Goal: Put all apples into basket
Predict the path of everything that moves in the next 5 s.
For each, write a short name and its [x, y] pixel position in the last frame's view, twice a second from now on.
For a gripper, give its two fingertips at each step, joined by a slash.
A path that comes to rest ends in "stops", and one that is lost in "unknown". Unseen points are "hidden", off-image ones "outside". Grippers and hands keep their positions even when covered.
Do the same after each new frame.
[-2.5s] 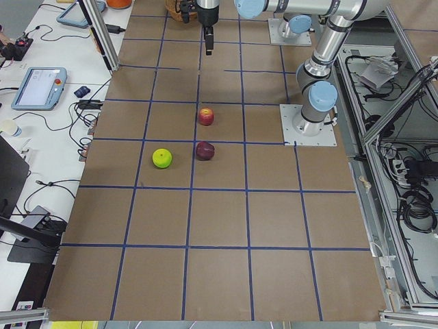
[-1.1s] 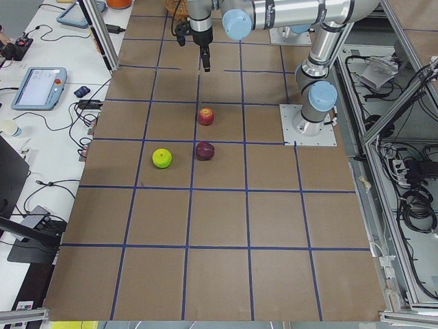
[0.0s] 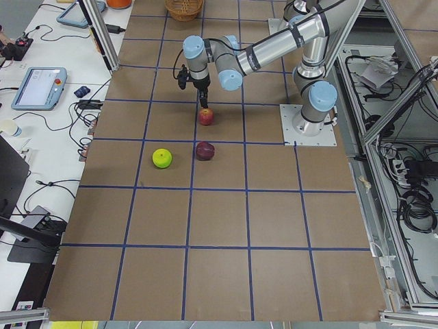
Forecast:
red-yellow apple: [206, 117] [206, 117] [206, 117] [204, 114] [200, 106] [199, 84] [197, 69] [194, 72] stops
robot's left gripper: [206, 107]/[206, 93] [207, 115]/[207, 101] [206, 118]/[206, 104] [204, 122]/[204, 109] [198, 108]/[196, 97] [197, 75]/[194, 65] [198, 73]/[196, 63] [189, 80]/[187, 67] [185, 103]/[184, 89] [188, 123]/[189, 109] [192, 136]/[193, 121]
robot's right gripper: outside outside outside outside outside outside outside [213, 7]/outside [208, 16]/[210, 7] [200, 40]/[203, 30] [196, 64]/[199, 53]

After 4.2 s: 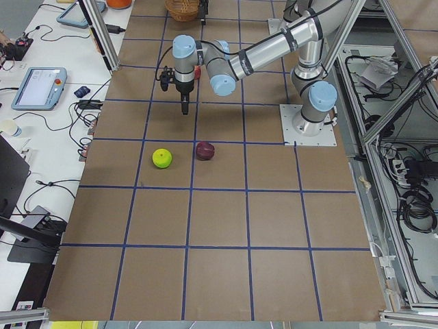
red-yellow apple: [194, 72] [194, 72] [194, 72] [194, 72] [191, 60] [187, 48] [185, 30] [185, 3] hidden hidden hidden
dark red apple: [205, 151] [205, 151] [205, 151] [205, 151] [205, 151] [205, 151] [205, 151] [204, 148] [201, 133] [199, 118] [197, 100]
robot's left gripper: [185, 113]/[185, 99] [190, 130]/[191, 115] [193, 144]/[195, 128] [198, 161]/[198, 144] [193, 169]/[194, 151] [192, 173]/[194, 156] [193, 162]/[195, 144] [201, 154]/[203, 137] [200, 159]/[202, 141] [199, 151]/[199, 136] [193, 105]/[192, 92]
robot's right gripper: [204, 24]/[207, 15] [197, 53]/[201, 43] [196, 68]/[199, 57] [195, 73]/[199, 63] [195, 77]/[198, 67] [189, 70]/[193, 62] [183, 35]/[187, 27] [185, 4]/outside outside outside outside

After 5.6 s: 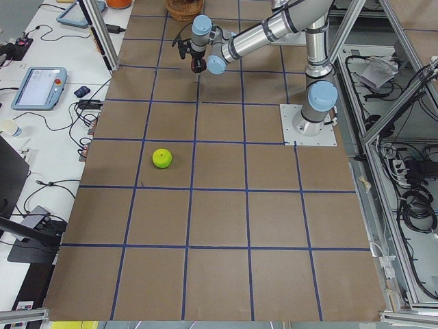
green apple: [162, 158] [162, 158] [162, 158] [162, 158] [162, 158] [162, 158] [162, 158] [162, 153] [162, 132] [163, 113] [166, 95]
robot's left gripper: [196, 72]/[194, 60] [193, 73]/[190, 60] [172, 79]/[170, 64] [156, 125]/[158, 109] [146, 152]/[151, 136] [152, 161]/[156, 145] [159, 164]/[162, 148] [159, 163]/[162, 149] [159, 140]/[161, 125] [162, 118]/[163, 104] [165, 111]/[165, 97]
robot's right gripper: outside outside outside [195, 20]/[197, 11] [203, 41]/[206, 31] [202, 61]/[205, 51] [201, 67]/[204, 56] [200, 69]/[203, 58] [199, 72]/[202, 61] [199, 76]/[202, 65] [193, 66]/[197, 57]

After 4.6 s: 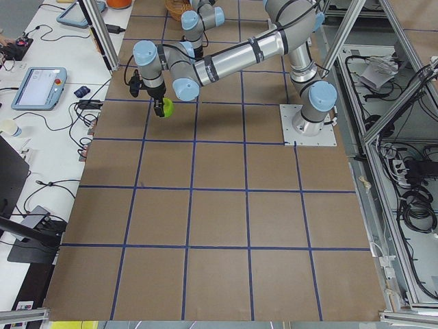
green apple: [164, 108] [167, 91] [173, 73] [186, 60] [187, 64] [188, 67] stops
robot's left gripper: [163, 116]/[163, 102] [166, 108]/[165, 94] [173, 78]/[172, 66] [186, 66]/[184, 56] [189, 74]/[186, 62] [180, 72]/[177, 59] [167, 71]/[167, 55] [185, 49]/[186, 34] [195, 53]/[196, 38] [200, 57]/[200, 41] [202, 57]/[201, 42]
robot's right gripper: [199, 76]/[202, 66] [190, 59]/[194, 50] [182, 21]/[186, 13] outside outside [188, 1]/outside outside [188, 6]/outside [189, 34]/[190, 25] [187, 52]/[190, 43] [185, 63]/[189, 54]

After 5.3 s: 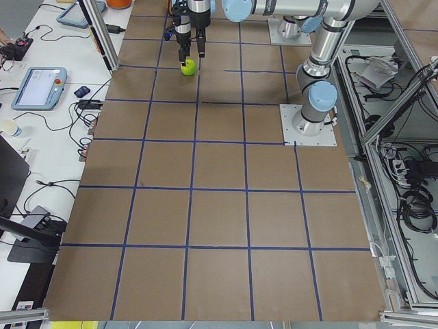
robot's right gripper: [185, 66]/[189, 57] [186, 71]/[190, 62] [186, 74]/[190, 66] [183, 62]/[187, 54] [180, 30]/[184, 22] [185, 9]/[187, 1] [190, 7]/outside [188, 10]/[189, 2] [188, 12]/[188, 4] [188, 9]/[188, 0] outside

